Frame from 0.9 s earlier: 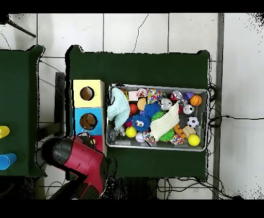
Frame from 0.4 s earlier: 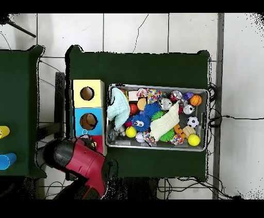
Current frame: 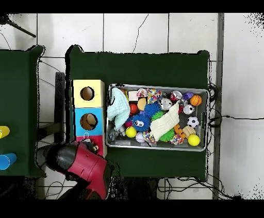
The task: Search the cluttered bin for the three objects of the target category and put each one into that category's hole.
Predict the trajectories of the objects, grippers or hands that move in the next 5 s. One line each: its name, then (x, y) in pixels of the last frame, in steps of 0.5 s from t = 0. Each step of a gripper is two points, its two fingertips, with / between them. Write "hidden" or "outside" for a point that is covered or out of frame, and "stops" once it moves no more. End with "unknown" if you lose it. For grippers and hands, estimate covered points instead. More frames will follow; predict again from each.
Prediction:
gripper: (98, 148)/(98, 148) (98, 147)/(100, 155) (98, 150)/(100, 158) (99, 156)/(101, 165) (99, 152)/(101, 162) (96, 148)/(99, 157) (94, 142)/(97, 151) (93, 142)/(95, 151) stops

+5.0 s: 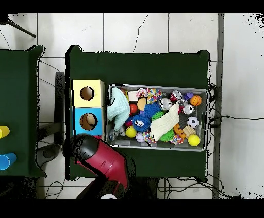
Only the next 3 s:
gripper: (93, 143)/(94, 152) (88, 143)/(89, 152) (85, 144)/(86, 152) (93, 138)/(96, 146) (103, 135)/(106, 143) (114, 131)/(117, 140) (133, 129)/(136, 138)

